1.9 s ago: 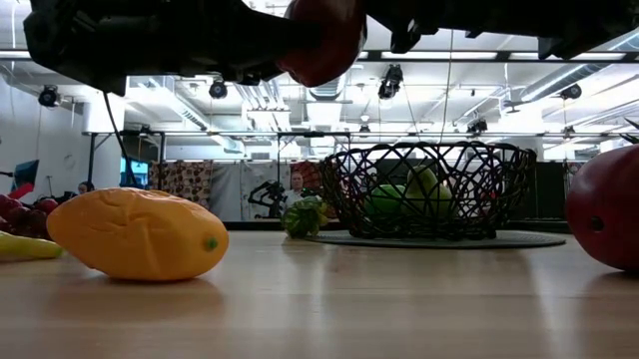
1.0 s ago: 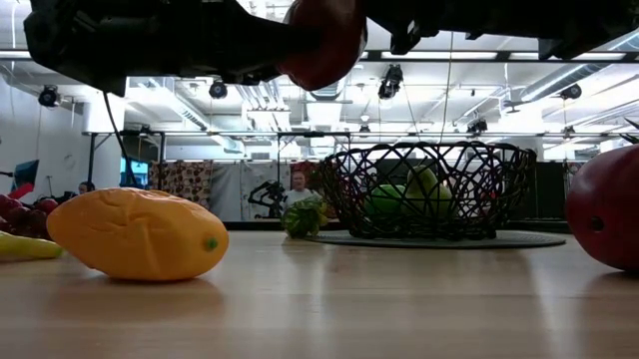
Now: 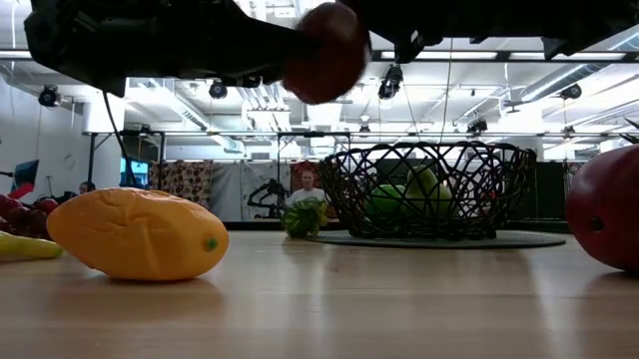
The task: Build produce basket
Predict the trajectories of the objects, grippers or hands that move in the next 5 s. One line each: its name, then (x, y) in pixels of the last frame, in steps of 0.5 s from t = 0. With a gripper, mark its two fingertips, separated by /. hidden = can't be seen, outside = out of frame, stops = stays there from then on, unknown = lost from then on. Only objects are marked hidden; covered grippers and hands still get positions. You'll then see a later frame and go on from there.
red apple: (326, 53) (350, 72) (384, 90) (472, 128) (486, 145) (485, 152) (481, 165) (479, 181) (476, 197) stops
robot's left gripper: (321, 56)/(315, 46) (319, 61)/(317, 54) (319, 61)/(317, 54) (316, 45)/(314, 34) (315, 42)/(314, 31) (315, 42)/(314, 32) (315, 42)/(314, 33) (315, 44)/(314, 33) (299, 65)/(311, 63) (290, 69)/(300, 65) (290, 71)/(301, 65)
robot's right gripper: (335, 5)/(335, 5) (349, 21)/(349, 22) (376, 50)/(376, 50) (461, 102)/(461, 102) (472, 121)/(472, 121) (474, 129)/(474, 129) (469, 138)/(469, 138) (464, 143)/(474, 145) (452, 106)/(459, 107) (451, 101)/(451, 101) (423, 116)/(423, 116)

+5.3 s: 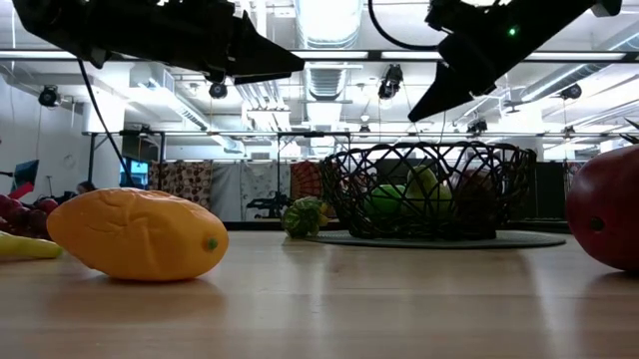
orange mango: (138, 234) (138, 234) (138, 234) (138, 234) (138, 234) (138, 234) (132, 234) (123, 235) (134, 220) (212, 143) (293, 45)
robot's left gripper: (290, 71)/(300, 65) (285, 84)/(301, 78) (289, 91)/(300, 81) (272, 119)/(246, 92) (187, 166)/(86, 103) (170, 188)/(53, 136) (169, 227)/(45, 190) (159, 221)/(63, 192) (149, 218)/(80, 196) (232, 137)/(200, 130) (306, 15)/(296, 8)
robot's right gripper: (409, 119)/(409, 119) (376, 63)/(376, 63) (383, 53)/(383, 53) (387, 60)/(387, 60) (388, 55)/(388, 55) (388, 55)/(388, 55) (388, 55)/(388, 55) (388, 55)/(388, 55) (389, 55)/(389, 55) (387, 50)/(387, 50) (378, 11)/(378, 11)

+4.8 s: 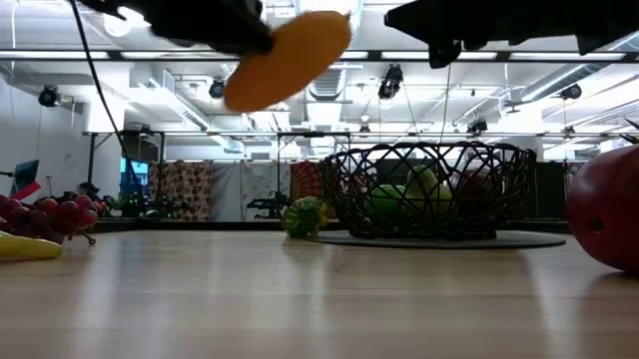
orange mango: (288, 61) (302, 21) (297, 25) (298, 29) (299, 36) (300, 48) (302, 59) (312, 75) (355, 85) (415, 126) (404, 176)
robot's left gripper: (290, 49)/(272, 43) (293, 11)/(287, 1) (286, 24)/(283, 16) (288, 27)/(286, 20) (289, 24)/(287, 16) (288, 28)/(288, 20) (290, 39)/(290, 30) (292, 43)/(293, 29) (286, 27)/(290, 15) stops
robot's right gripper: (385, 17)/(385, 17) (356, 2)/(355, 2) outside outside outside/(298, 7) (295, 0)/(298, 12) (294, 11)/(297, 21) (297, 52)/(302, 58) (340, 45)/(345, 50) (397, 109)/(404, 113) (391, 123)/(406, 127)

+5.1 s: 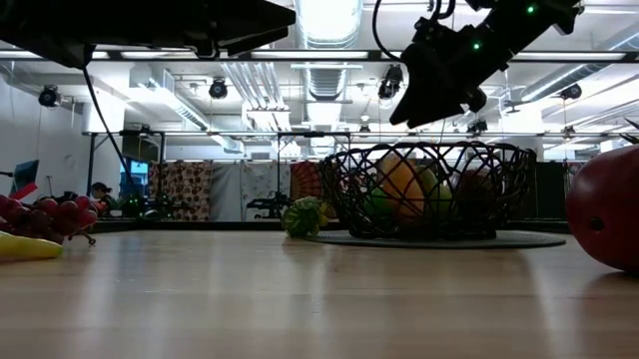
orange mango: (401, 186) (396, 198) (391, 207) stops
yellow banana: (12, 245) (12, 245) (12, 245) (12, 245) (12, 245) (12, 245) (13, 244) (16, 237) (19, 229) (46, 210) (165, 142)
robot's left gripper: (285, 29)/(292, 18) (283, 34)/(292, 24) (278, 47)/(292, 35) (280, 59)/(296, 49) (294, 53)/(306, 34) (247, 97)/(270, 38) outside/(7, 110) outside outside outside (262, 37)/(263, 23)
robot's right gripper: (391, 122)/(406, 126) (392, 114)/(405, 117) (384, 51)/(385, 57) (397, 55)/(395, 59) (397, 55)/(395, 57) (400, 42)/(396, 45) (404, 51)/(400, 54) (404, 46)/(400, 50) (404, 47)/(400, 51) (405, 50)/(400, 53) outside/(397, 11)

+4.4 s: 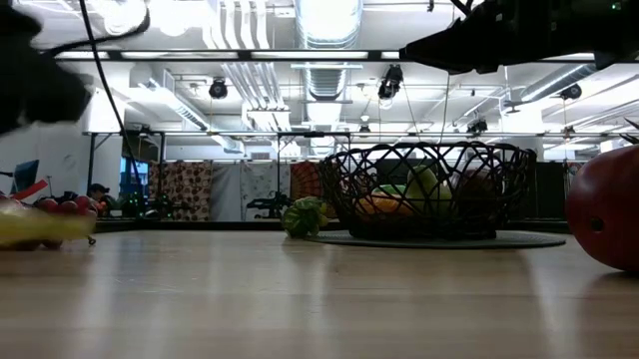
yellow banana: (22, 223) (141, 155) (261, 87) (314, 64) (317, 64) (316, 68) (318, 66) (316, 64) (326, 64) (368, 72) (424, 83)
robot's left gripper: outside (237, 49)/(239, 34) (301, 37)/(305, 30) (322, 40)/(324, 31) (320, 46)/(323, 38) (322, 47)/(324, 40) (323, 44)/(325, 36) (323, 45)/(325, 36) (319, 47)/(322, 32) (300, 46)/(304, 35) (299, 43)/(303, 33)
robot's right gripper: (404, 48)/(400, 52) outside/(399, 12) outside outside outside outside/(335, 7) outside outside outside (355, 21)/(360, 23) (406, 46)/(415, 42)

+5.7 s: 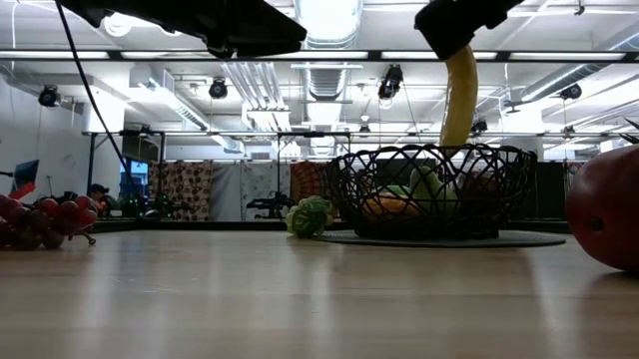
yellow banana: (460, 88) (468, 106) (473, 126) (471, 134) (468, 138) (465, 143) (456, 166) (448, 189) (442, 203) stops
robot's left gripper: (298, 46)/(302, 36) (298, 47)/(302, 38) (298, 48)/(302, 38) (297, 48)/(302, 38) (297, 49)/(302, 39) (296, 55)/(300, 46) (296, 55)/(300, 46) (296, 55)/(299, 46) (299, 75)/(306, 72) (294, 95)/(305, 90) (294, 124)/(299, 117)
robot's right gripper: (432, 43)/(441, 37) (434, 54)/(441, 45) (434, 71)/(439, 61) (433, 79)/(439, 69) (432, 90)/(439, 82) (432, 95)/(442, 85) (429, 95)/(443, 83) (423, 73)/(437, 62) (389, 62)/(387, 62) (399, 62)/(400, 62) (415, 85)/(415, 85)

